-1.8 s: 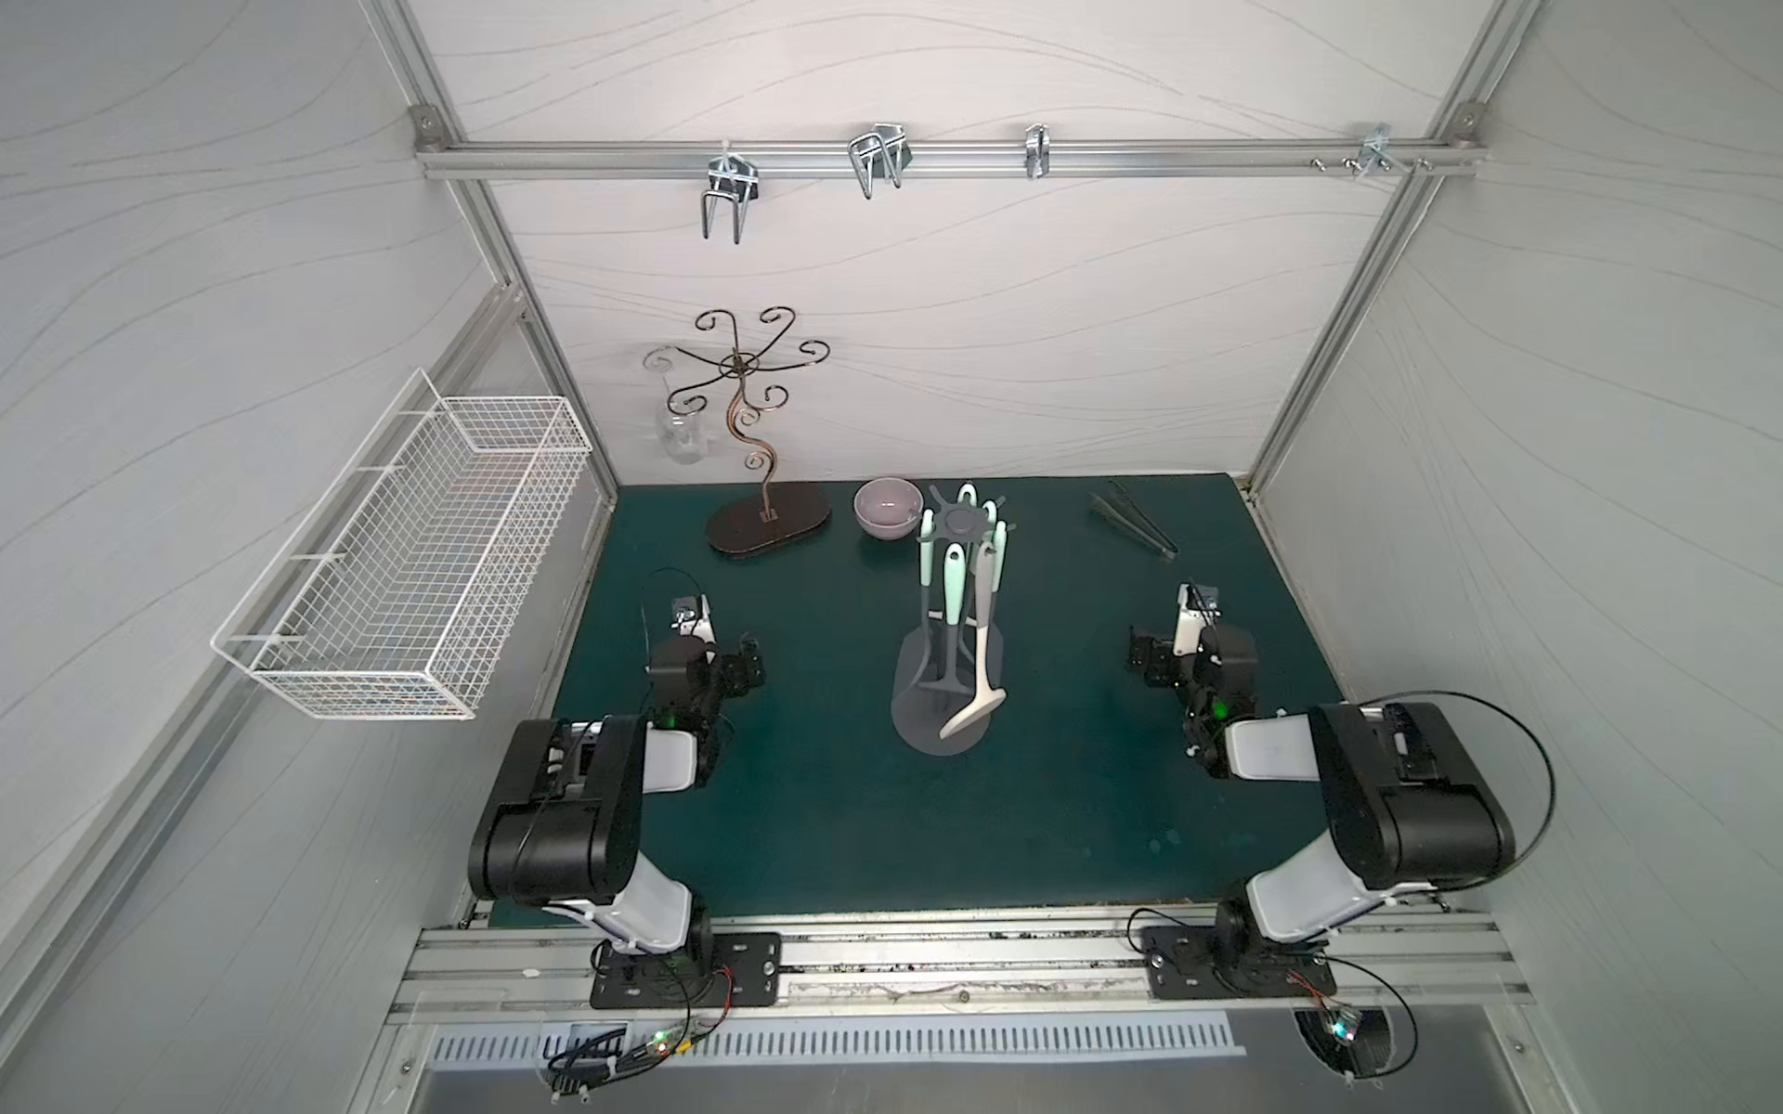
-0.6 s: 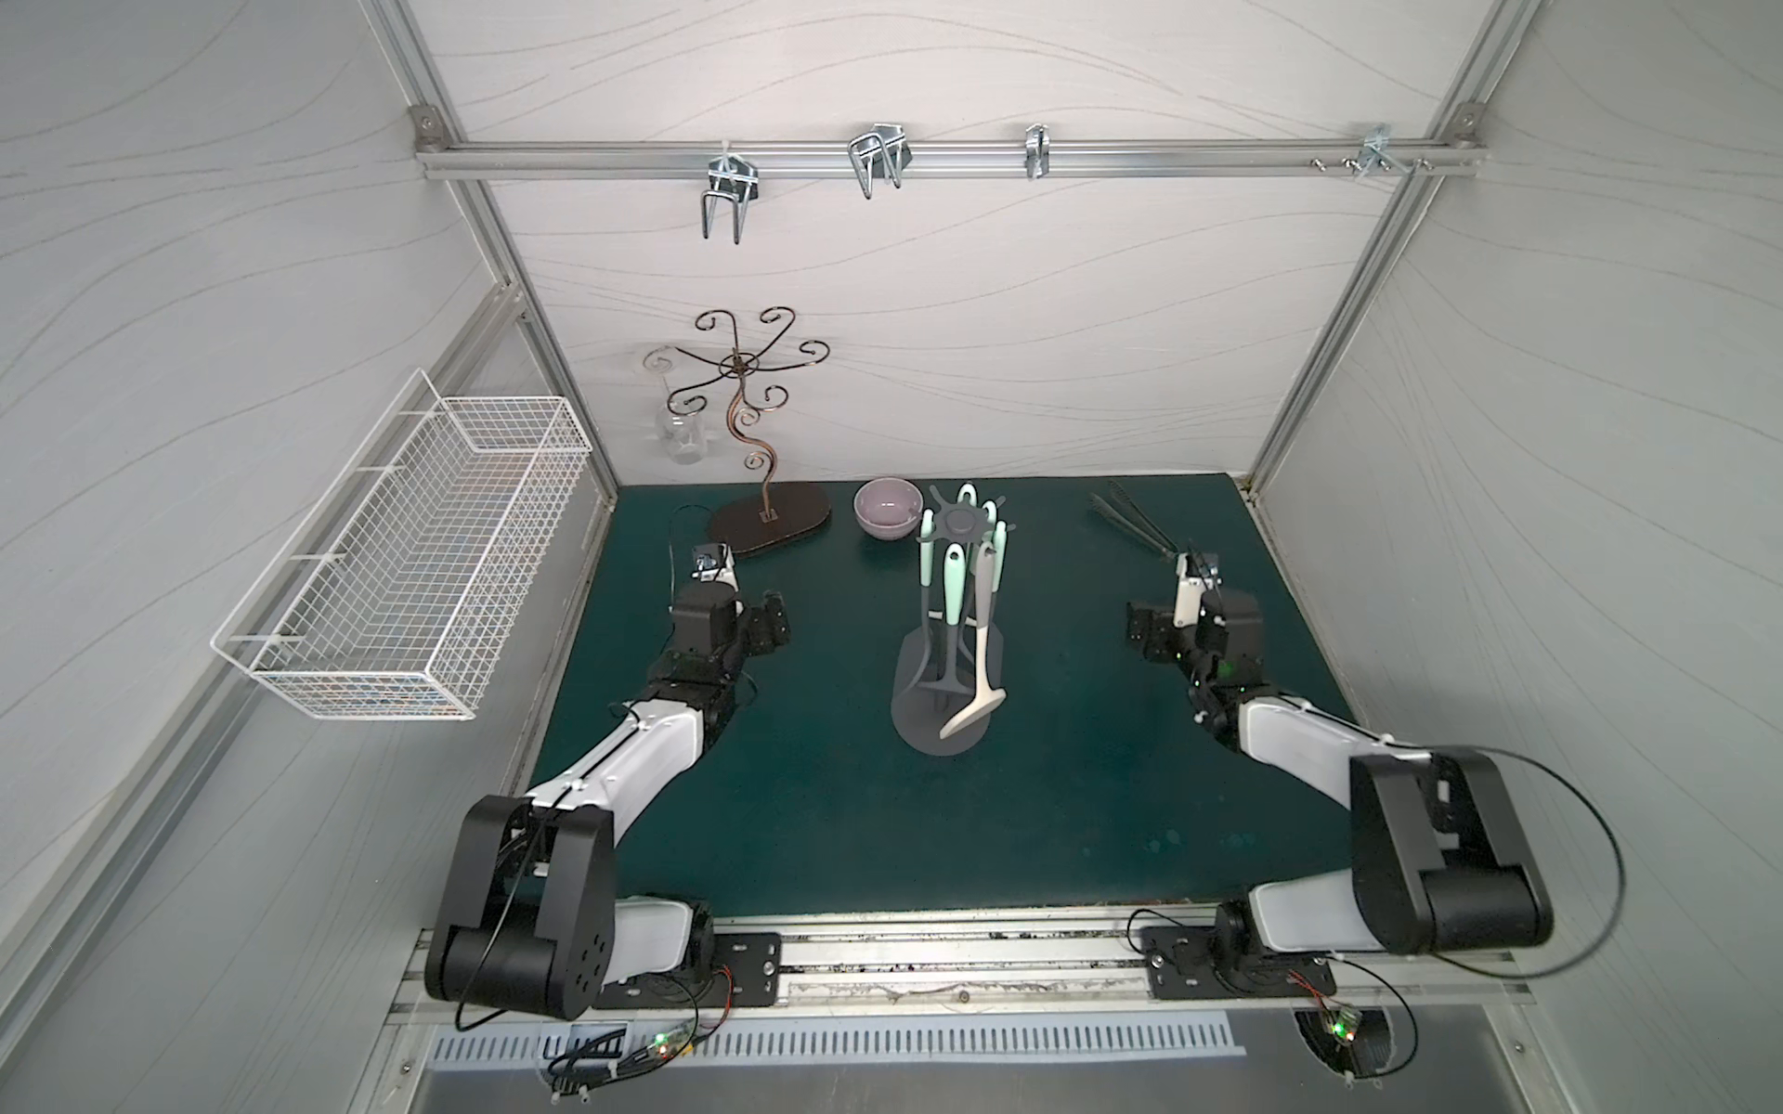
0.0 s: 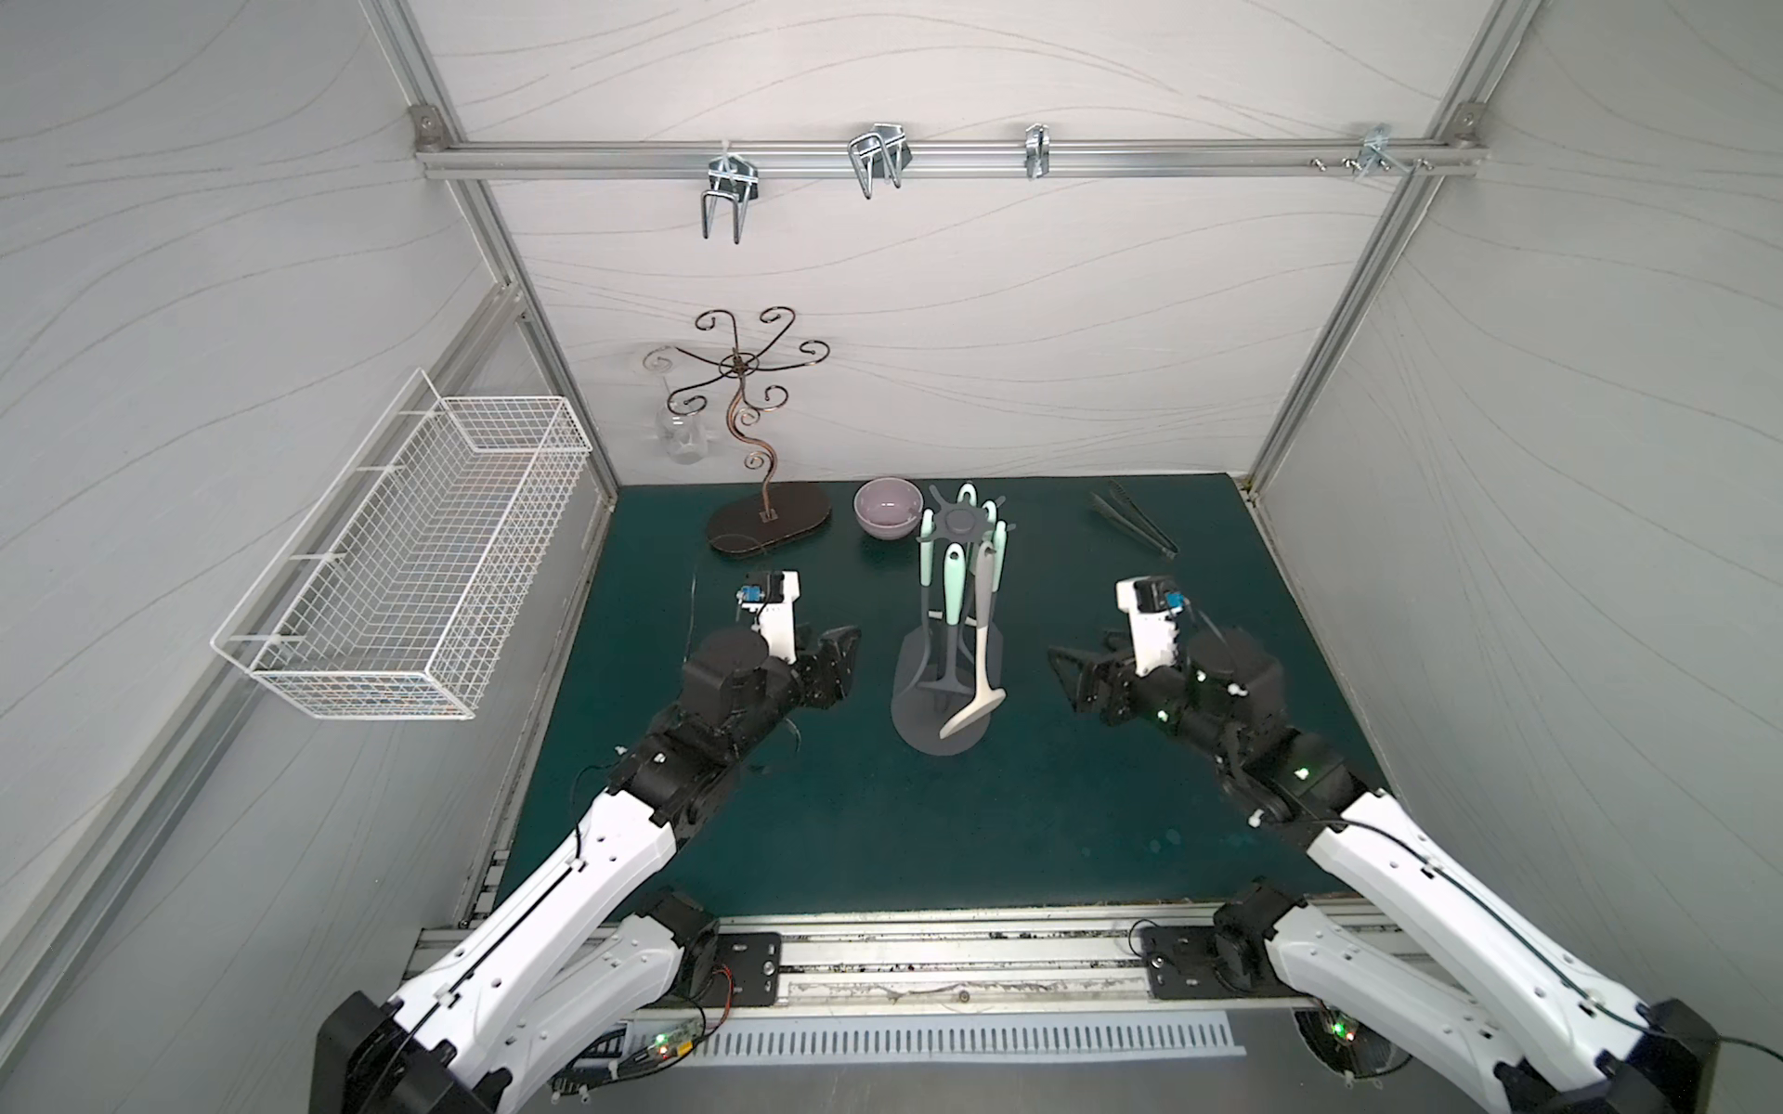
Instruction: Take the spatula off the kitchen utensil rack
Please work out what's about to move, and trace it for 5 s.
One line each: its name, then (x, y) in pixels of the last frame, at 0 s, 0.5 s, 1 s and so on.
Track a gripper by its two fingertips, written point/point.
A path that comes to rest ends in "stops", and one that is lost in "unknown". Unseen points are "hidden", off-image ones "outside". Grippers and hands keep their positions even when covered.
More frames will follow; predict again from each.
grey utensil rack: (950, 632) (950, 632) (952, 629) (962, 597) (972, 560) (967, 540) stops
grey spatula with mint handle: (992, 610) (992, 610) (993, 607) (1004, 580) (1012, 548) (1006, 529) (1006, 529) (1006, 529) (1007, 529) (1008, 529) (1030, 545)
cream spatula with grey handle: (981, 654) (981, 654) (982, 651) (980, 617) (983, 572) (981, 549) stops
left gripper: (858, 649)/(847, 632) (889, 736)/(878, 719) (920, 773)/(906, 756) (931, 725)/(916, 708) (940, 674)/(924, 659) (942, 646)/(925, 632) (905, 671)/(891, 657) (903, 574)/(889, 555) (936, 511)/(925, 493) (978, 457)/(969, 440) (978, 457)/(969, 442)
right gripper: (1048, 660)/(1061, 646) (1021, 735)/(1035, 721) (992, 769)/(1008, 754) (977, 725)/(994, 710) (977, 678)/(994, 664) (972, 654)/(989, 643) (1003, 671)/(1017, 657) (1028, 585)/(1047, 576) (1020, 537)/(1038, 529) (1003, 499)/(1020, 490) (1017, 502)/(1034, 496)

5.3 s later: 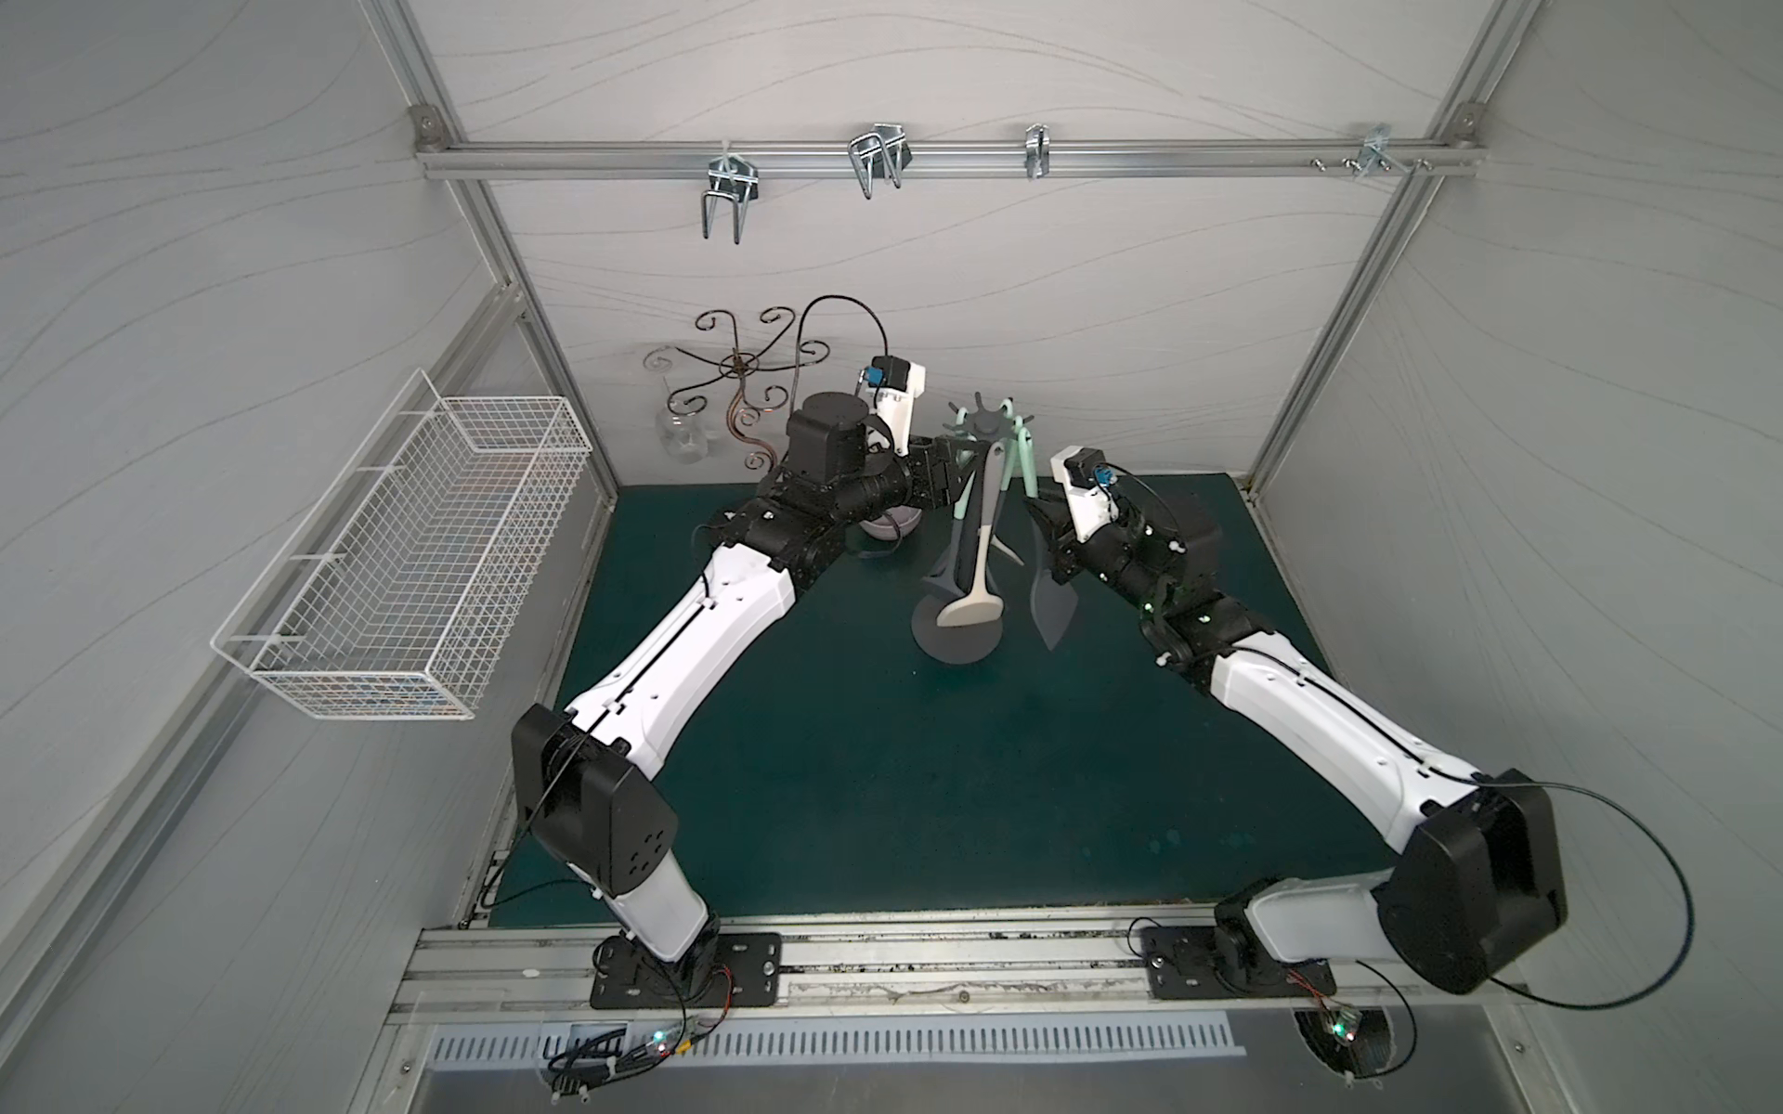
grey spatula with mint handle: (1042, 554) (1061, 545) (1102, 580) (1122, 630) (1078, 701) (1064, 710) (1057, 714) stops
left gripper: (978, 457)/(969, 443) (973, 460)/(963, 446) (946, 511)/(934, 495) (985, 701)/(979, 684) (912, 694)/(904, 678) (895, 700)/(888, 683) (885, 704)/(878, 688) (875, 709)/(869, 692) (878, 686)/(870, 669) (886, 653)/(875, 637) (894, 620)/(880, 604)
right gripper: (1025, 504)/(1042, 499) (1051, 497)/(1068, 491) (1097, 526)/(1113, 520) (1118, 567)/(1135, 562) (1061, 617)/(1080, 617) (1052, 625)/(1071, 627) (1054, 627)/(1073, 630) (1055, 629)/(1075, 634) (1030, 609)/(1049, 612) (994, 581)/(1013, 580) (958, 553)/(977, 548)

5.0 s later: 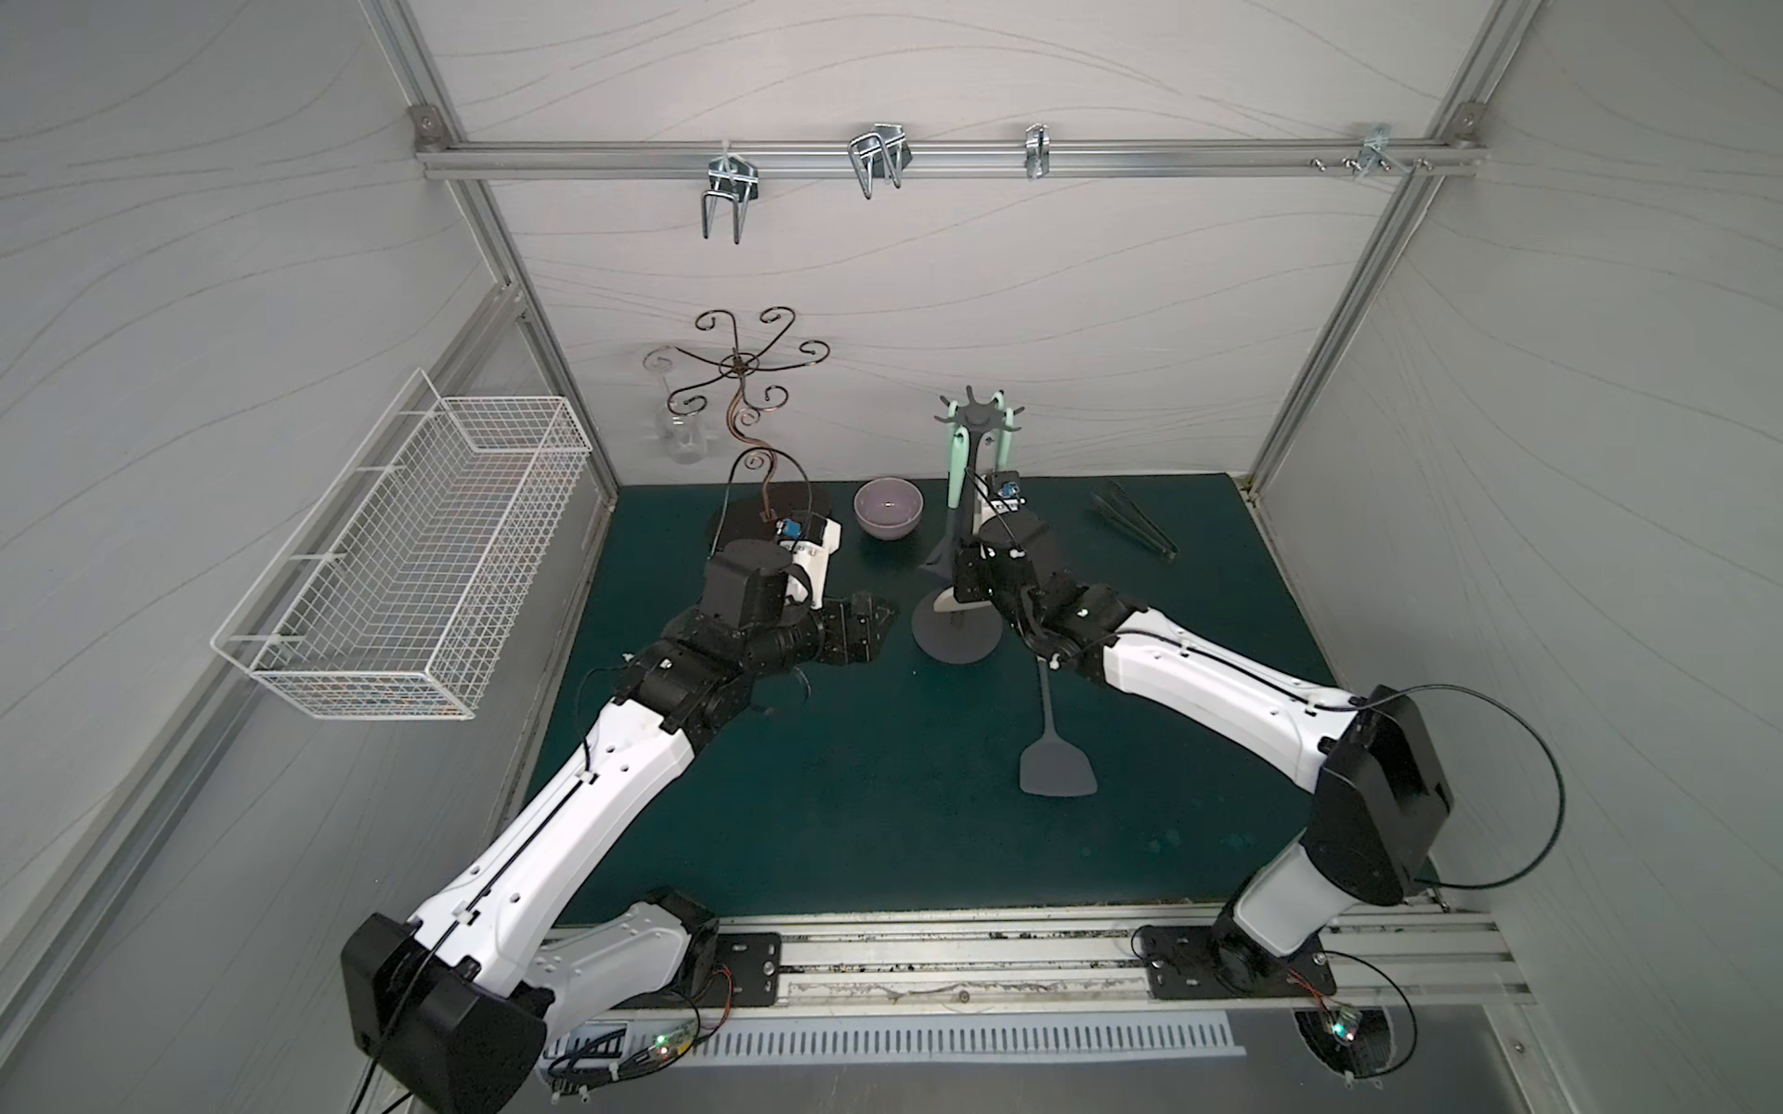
left gripper: (894, 618)/(880, 602) (896, 620)/(882, 603) (903, 593)/(889, 576) (916, 531)/(902, 512) (928, 500)/(915, 481) (940, 468)/(929, 451) (948, 448)/(936, 432) (937, 474)/(924, 460) (944, 494)/(929, 480) (972, 500)/(955, 486) (964, 488)/(946, 474)
right gripper: (956, 551)/(975, 546) (964, 551)/(984, 546) (975, 556)/(994, 550) (986, 564)/(1003, 556) (986, 558)/(1005, 551) (986, 551)/(1007, 547) (990, 536)/(1012, 533) (1007, 488)/(1029, 480) (993, 444)/(1015, 433) (942, 409)/(964, 399) (945, 414)/(966, 405)

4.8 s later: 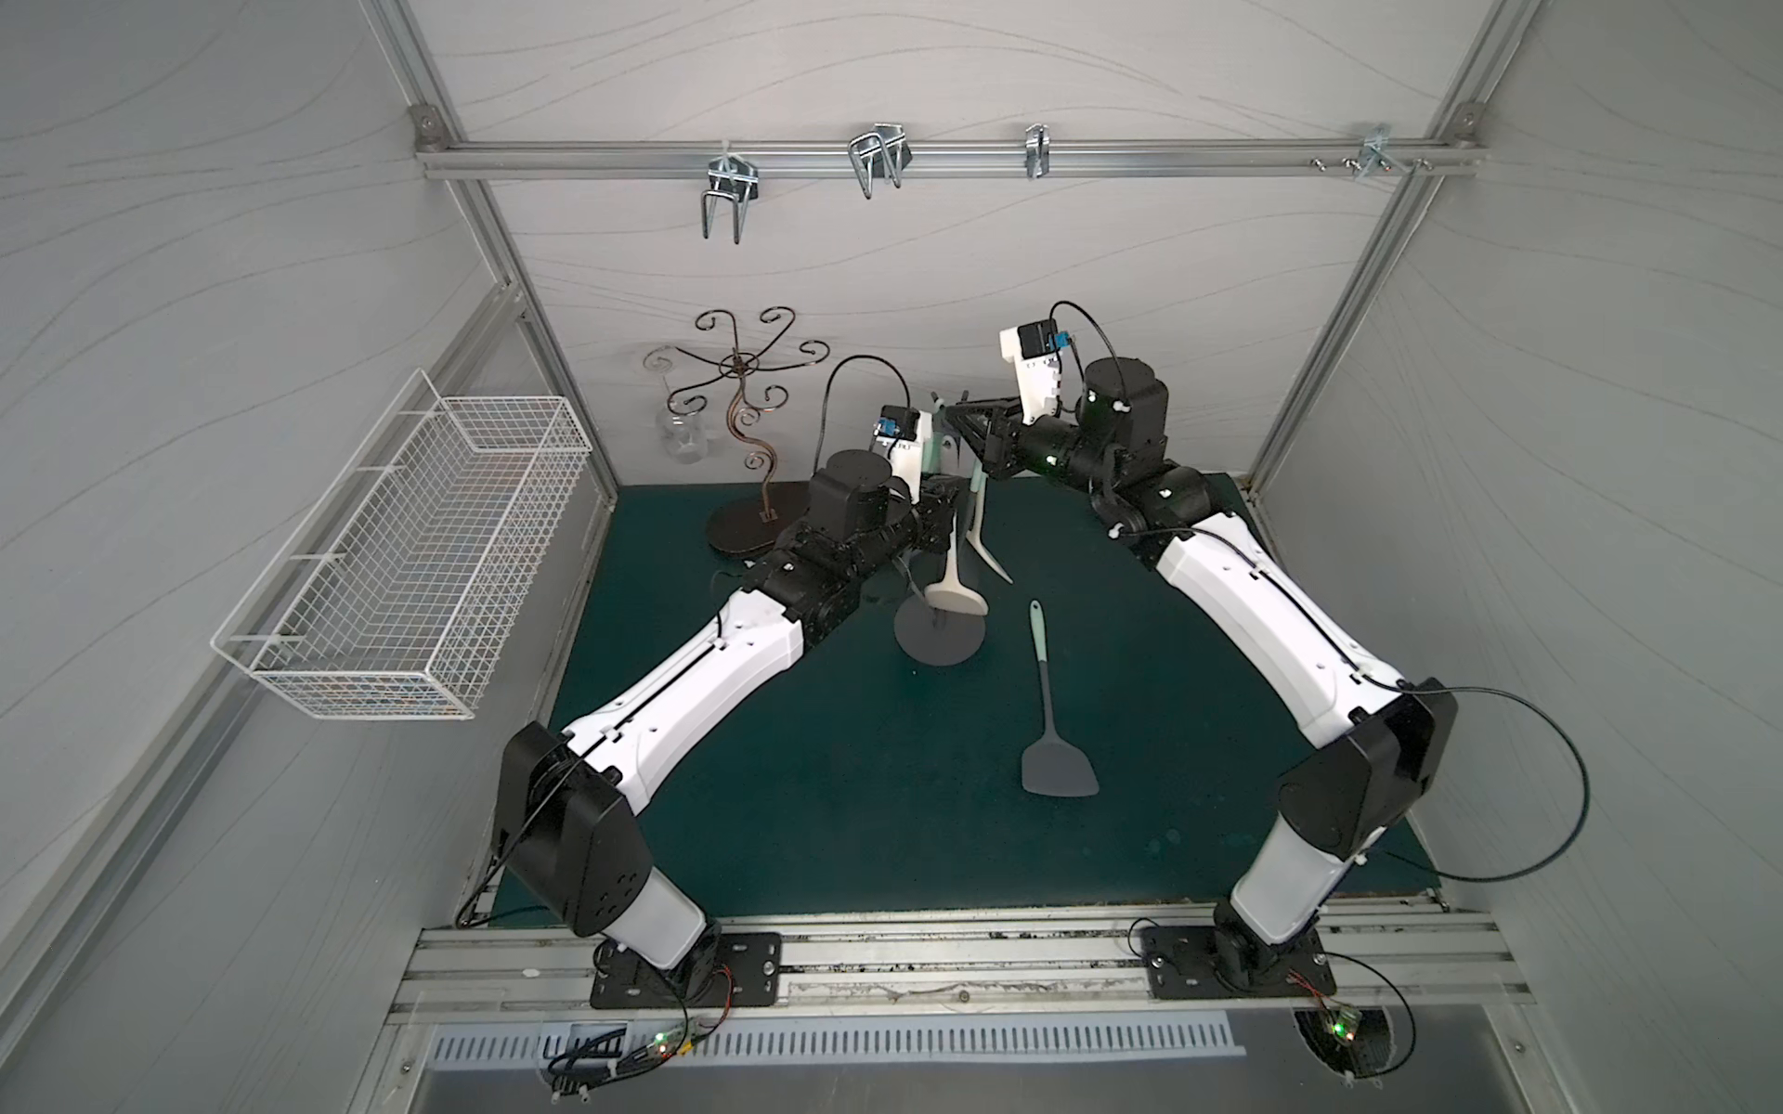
grey utensil rack: (944, 543) (946, 543) (947, 543) (949, 543) (950, 543) (954, 543) (971, 543) (981, 548) (973, 549) stops
cream spatula with grey handle: (953, 538) (960, 541) (968, 545) (965, 546) (964, 546) (953, 548) (961, 550) (958, 565) (952, 580) stops
left gripper: (969, 496)/(953, 482) (957, 477)/(936, 463) (944, 458)/(920, 444) (955, 429)/(939, 416) stops
right gripper: (942, 409)/(964, 401) (949, 422)/(970, 411) (957, 435)/(977, 421) (956, 491)/(976, 479) (953, 500)/(971, 488) (949, 500)/(966, 491) (964, 493)/(981, 485) (966, 494)/(983, 486) (952, 500)/(969, 491) (943, 503)/(959, 492) (937, 495)/(953, 486)

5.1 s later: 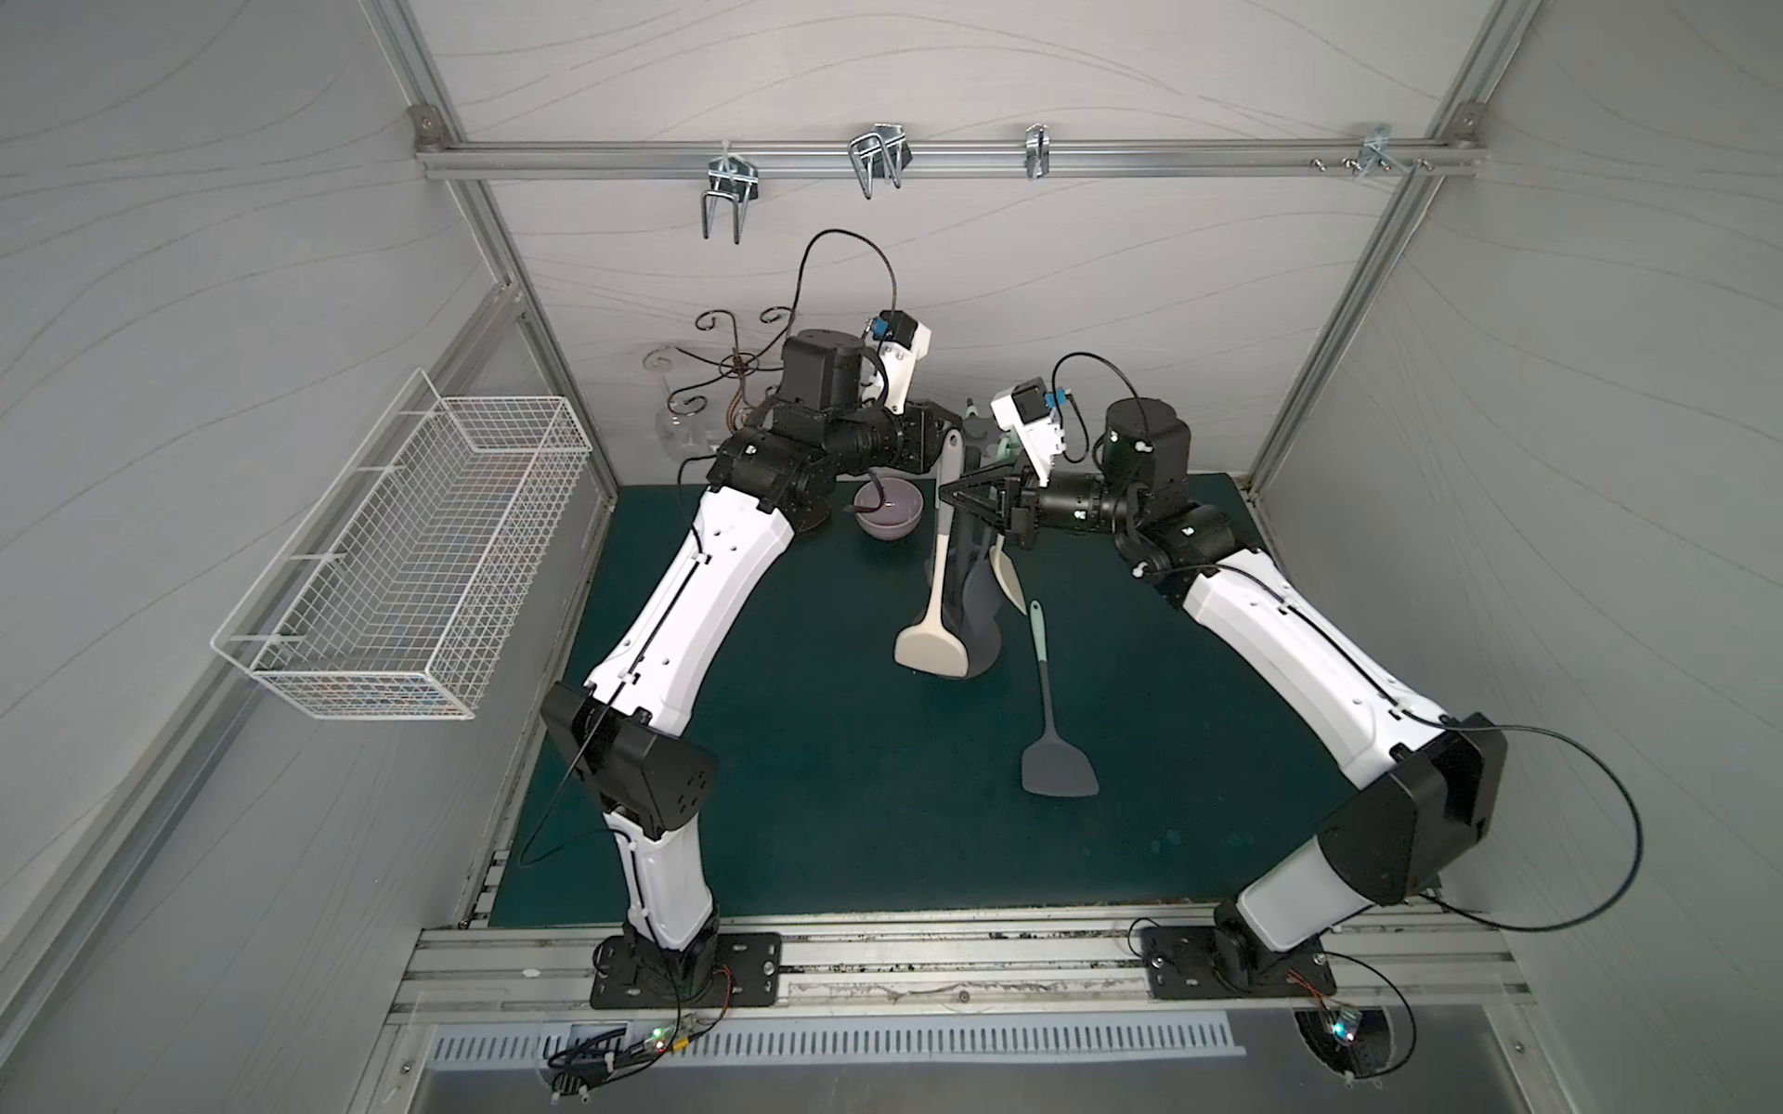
cream spatula with grey handle: (939, 576) (960, 582) (1008, 603) (1066, 630) (1069, 638) (1059, 635) (994, 620) (984, 618) (986, 619) (984, 621) (1034, 648)
left gripper: (964, 423)/(950, 412) (961, 426)/(947, 415) (935, 437)/(919, 425) (1040, 669)/(1029, 652) (1112, 645)/(1096, 631) (1083, 625)/(1069, 614) (1014, 585)/(1006, 574) (1002, 571)/(996, 560) (1000, 572)/(995, 561) (1000, 576)/(995, 565) (958, 587)/(949, 574)
right gripper: (936, 493)/(953, 485) (954, 498)/(971, 490) (1010, 517)/(1030, 508) (1087, 544)/(1104, 536) (1097, 549)/(1113, 538) (1082, 557)/(1099, 543) (1035, 605)/(1048, 586) (981, 635)/(997, 615) (972, 612)/(989, 596) (962, 610)/(978, 596) (1014, 631)/(1032, 621)

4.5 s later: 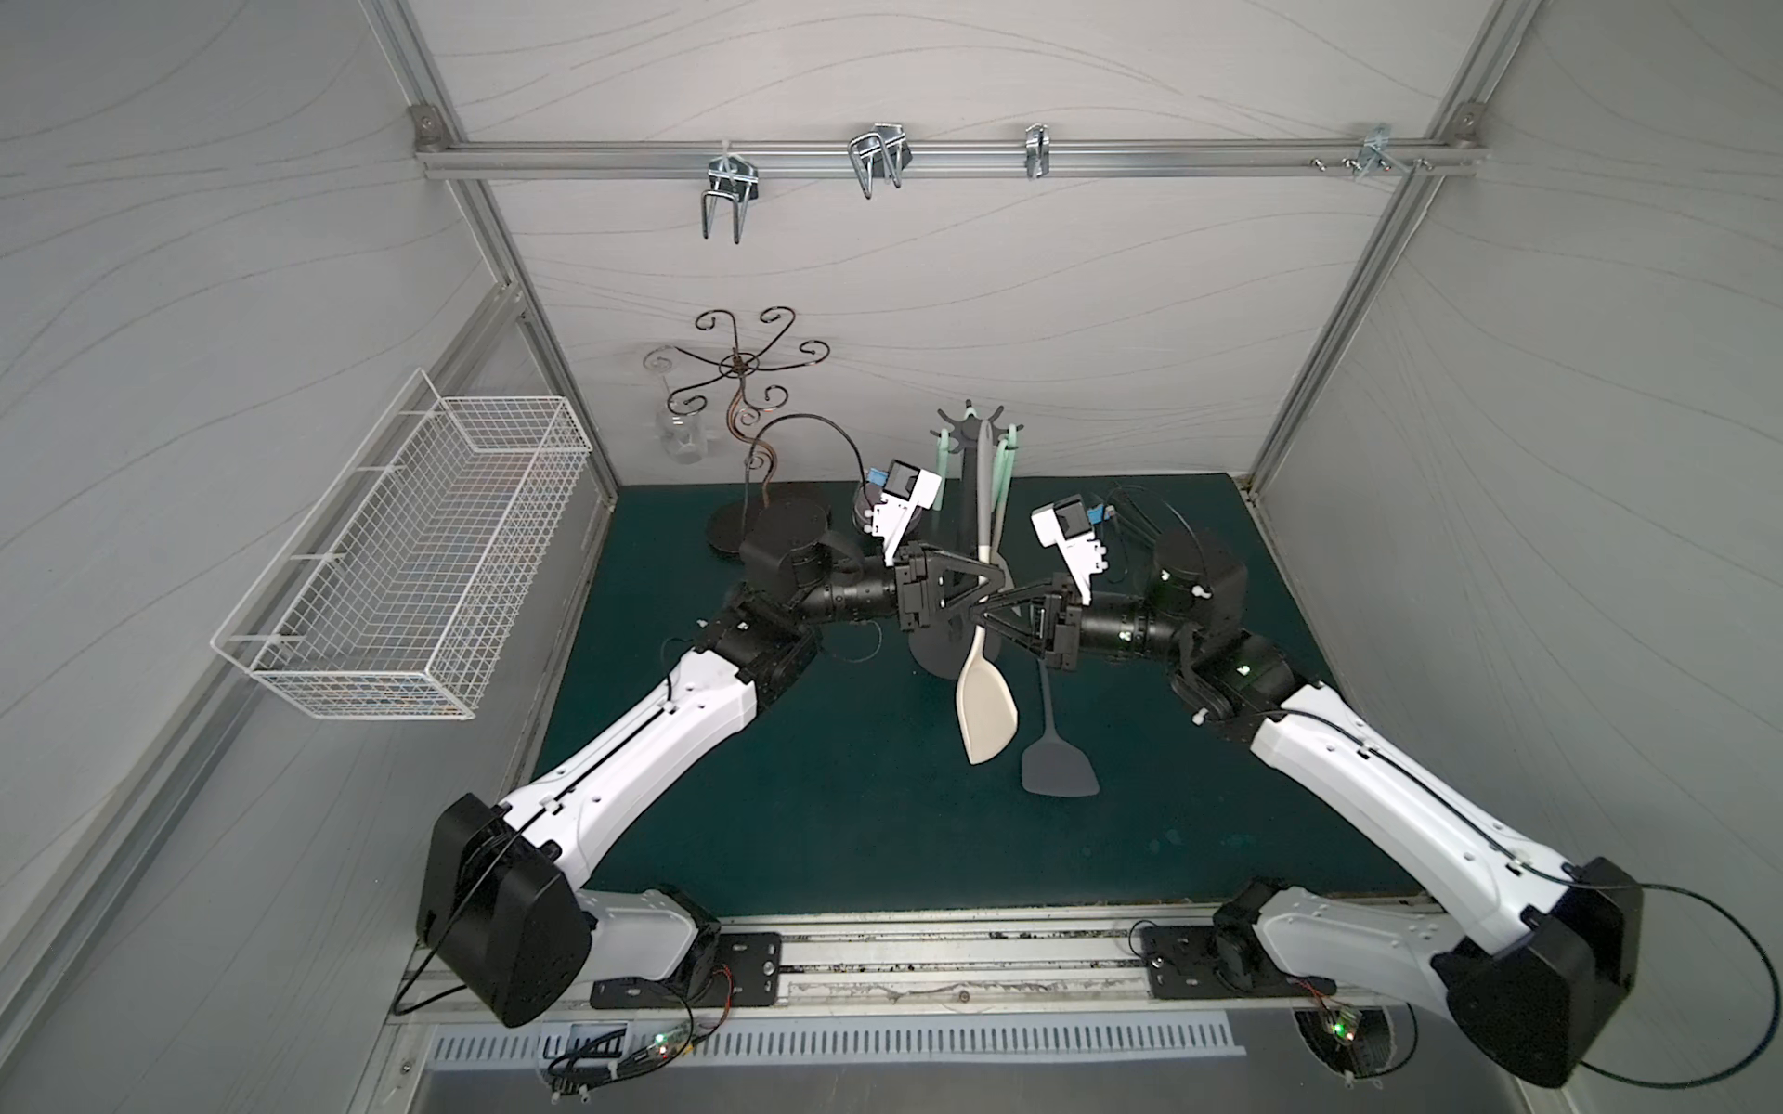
cream spatula with grey handle: (984, 621) (1038, 650) (1093, 679) (1114, 696) (1114, 706) stops
left gripper: (1000, 576)/(995, 565) (955, 588)/(946, 575) (910, 600)/(897, 584) (891, 606)/(878, 589) (891, 609)/(878, 592) (891, 612)/(878, 595) (902, 588)/(888, 571) (920, 546)/(906, 529) (938, 504)/(924, 487) (935, 485)/(923, 470) (949, 475)/(931, 461)
right gripper: (961, 610)/(978, 596) (1018, 632)/(1036, 623) (1075, 654)/(1094, 649) (1099, 662)/(1119, 661) (1101, 661)/(1122, 662) (1103, 660)/(1124, 662) (1068, 608)/(1091, 608) (1009, 522)/(1033, 516) (951, 435)/(975, 425) (937, 433)/(957, 422) (936, 437)/(956, 426)

